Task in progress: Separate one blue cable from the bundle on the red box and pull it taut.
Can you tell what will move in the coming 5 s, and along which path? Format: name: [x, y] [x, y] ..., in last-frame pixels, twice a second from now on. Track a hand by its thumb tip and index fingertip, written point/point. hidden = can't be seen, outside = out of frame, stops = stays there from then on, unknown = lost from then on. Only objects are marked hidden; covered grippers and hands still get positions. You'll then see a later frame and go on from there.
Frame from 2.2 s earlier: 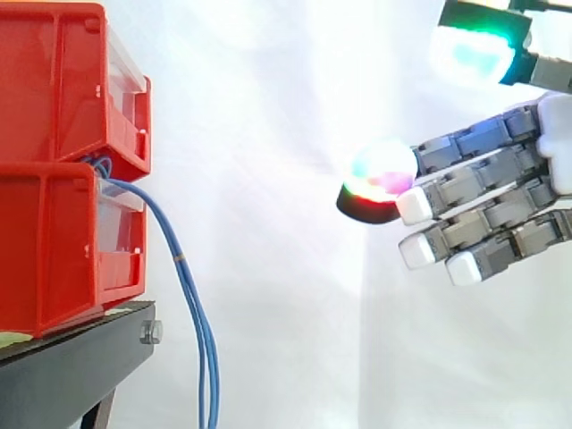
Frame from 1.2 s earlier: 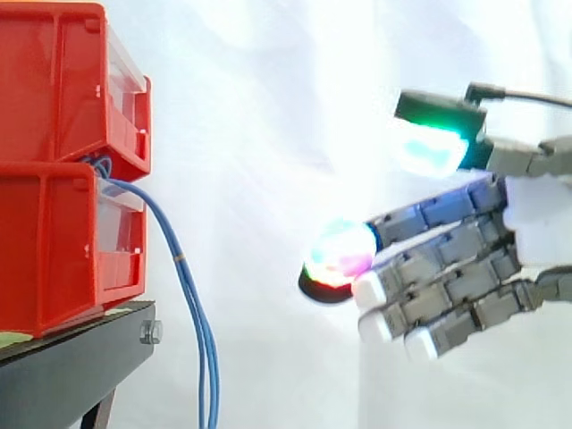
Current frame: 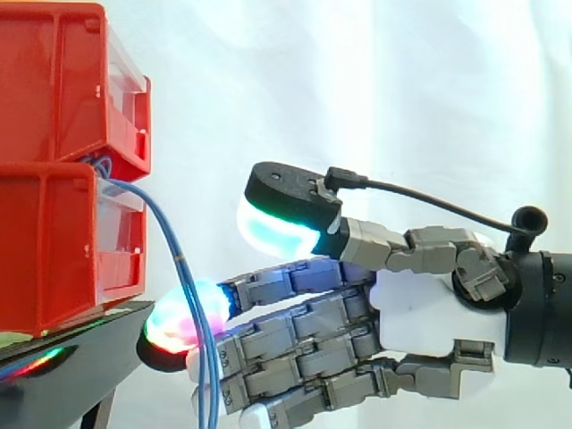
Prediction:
blue cable bundle: [186, 277] [176, 273] [187, 272] [205, 272] [225, 268] [222, 263] [215, 272] [203, 274] [195, 276] [206, 276] [223, 269]
five-fingered robot hand: [257, 235]/[167, 315] [248, 213]/[140, 311] [241, 175]/[139, 273] [244, 175]/[150, 270] [243, 171]/[150, 258] [228, 175]/[140, 229] [240, 210]/[151, 295] [213, 212]/[123, 298] [193, 216]/[105, 299] [202, 219]/[130, 290] [216, 199]/[153, 255]

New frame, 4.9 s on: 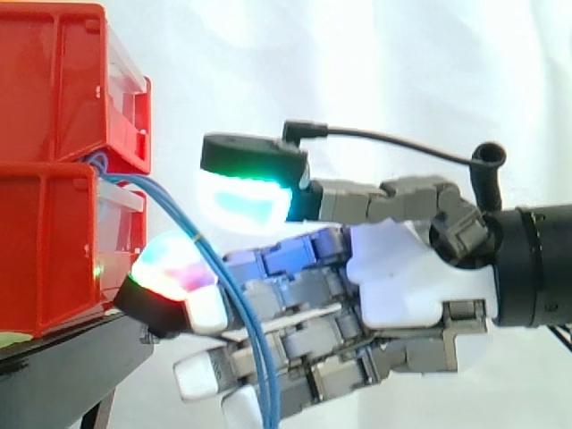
blue cable bundle: [220, 270] [238, 264] [210, 276] [235, 256] [254, 245] [239, 263] [240, 262] [248, 255] [251, 264] [255, 262] [268, 255]
five-fingered robot hand: [216, 207]/[156, 261] [215, 166]/[145, 231] [237, 255]/[153, 309] [228, 182]/[136, 240] [231, 150]/[138, 205] [236, 220]/[156, 263] [229, 224]/[156, 252] [222, 201]/[156, 225] [239, 224]/[184, 276] [249, 252]/[201, 285] [248, 212]/[204, 260]

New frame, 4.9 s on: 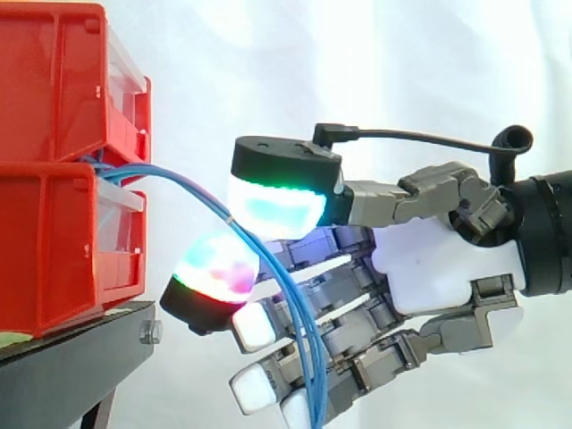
blue cable bundle: [265, 256] [276, 248] [297, 233] [299, 230] [293, 225] [304, 209] [307, 215] [311, 221] [315, 225] [320, 222] [326, 218]
five-fingered robot hand: [248, 214]/[202, 262] [250, 202]/[214, 250] [262, 182]/[229, 231] [265, 177]/[229, 231] [254, 168]/[212, 213] [248, 130]/[208, 184] [256, 146]/[219, 197] [263, 162]/[230, 210] [270, 174]/[238, 216] [277, 168]/[238, 197] [271, 150]/[243, 203]

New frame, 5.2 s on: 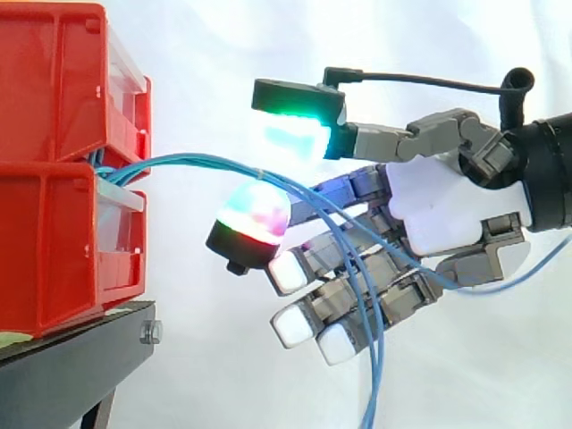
blue cable bundle: [329, 216] [333, 217] [337, 218] [338, 219] [332, 219] [328, 214] [324, 222] [325, 238] [314, 241] [301, 237] [290, 232]
five-fingered robot hand: [268, 143]/[245, 206] [270, 148]/[250, 207] [272, 153]/[254, 209] [274, 160]/[259, 212] [281, 170]/[260, 212] [294, 170]/[261, 202] [299, 181]/[265, 214] [302, 202]/[276, 244] [293, 192]/[270, 254] [285, 178]/[253, 243] [278, 170]/[235, 225]

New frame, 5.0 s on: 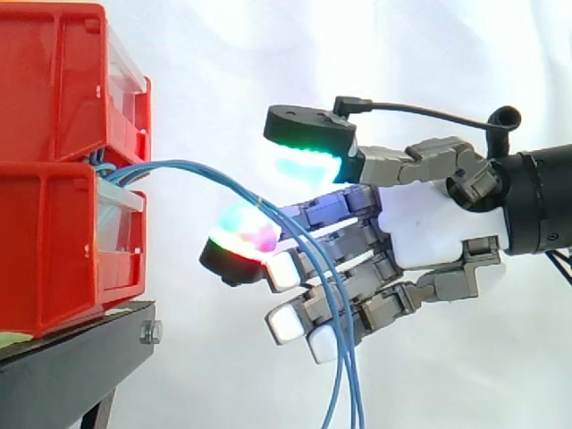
blue cable bundle: [290, 232] [288, 240] [287, 244] [290, 230] [298, 221] [310, 225] [313, 218] [304, 221] [314, 254] [317, 252] [318, 241]
five-fingered robot hand: [278, 170]/[235, 225] [290, 205]/[238, 237] [298, 228]/[238, 245] [290, 203]/[235, 227] [294, 192]/[243, 212] [307, 198]/[257, 210] [313, 189]/[259, 192] [304, 198]/[248, 213] [327, 238]/[273, 260] [324, 234]/[282, 263] [301, 198]/[289, 261]

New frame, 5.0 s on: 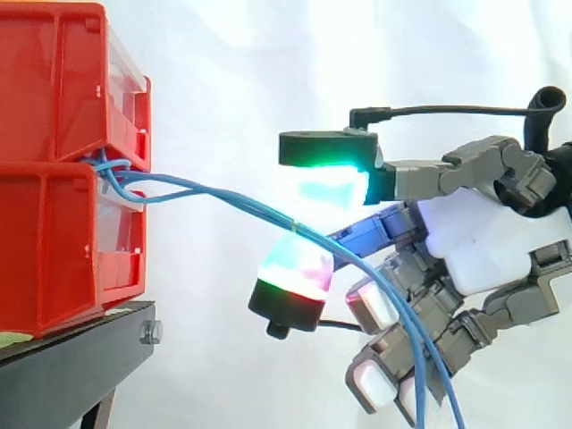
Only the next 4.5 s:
blue cable bundle: [318, 241] [321, 243] [306, 223] [287, 202] [290, 204] [295, 204] [301, 206] [301, 216] [300, 230] [307, 237]
five-fingered robot hand: [301, 198]/[289, 261] [329, 219]/[296, 263] [313, 176]/[259, 217] [272, 102]/[213, 161] [276, 118]/[220, 162] [287, 133]/[235, 173] [298, 168]/[256, 193] [293, 190]/[251, 212] [292, 206]/[250, 232] [289, 191]/[261, 244]

